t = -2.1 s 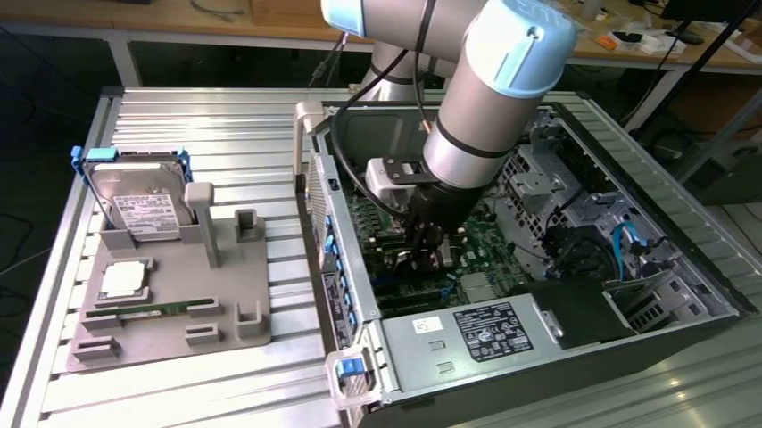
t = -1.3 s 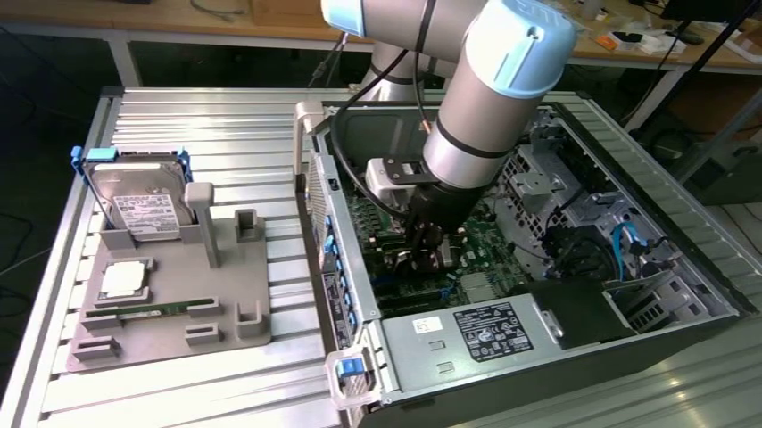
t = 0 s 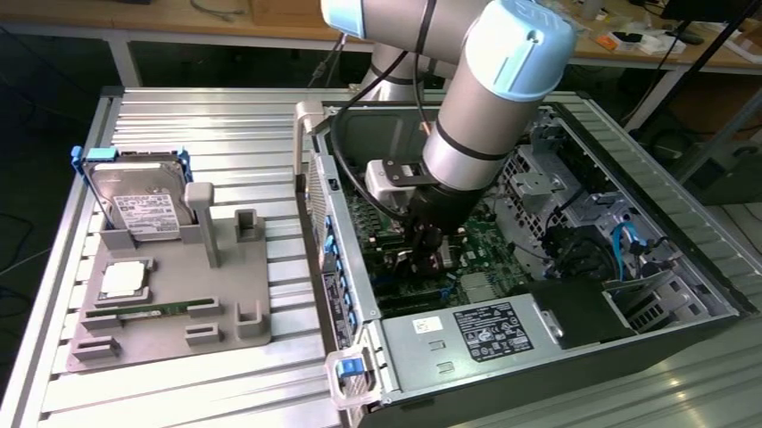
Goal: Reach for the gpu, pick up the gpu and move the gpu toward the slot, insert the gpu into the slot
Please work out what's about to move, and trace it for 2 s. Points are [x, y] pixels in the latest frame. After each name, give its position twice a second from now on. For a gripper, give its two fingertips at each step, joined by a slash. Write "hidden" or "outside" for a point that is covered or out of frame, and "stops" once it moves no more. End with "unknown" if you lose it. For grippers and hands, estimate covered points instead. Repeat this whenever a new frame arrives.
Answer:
gripper: [405, 253]/[410, 269] [406, 249]/[411, 265] [408, 245]/[413, 261] [409, 241]/[415, 257] [411, 237]/[416, 254]

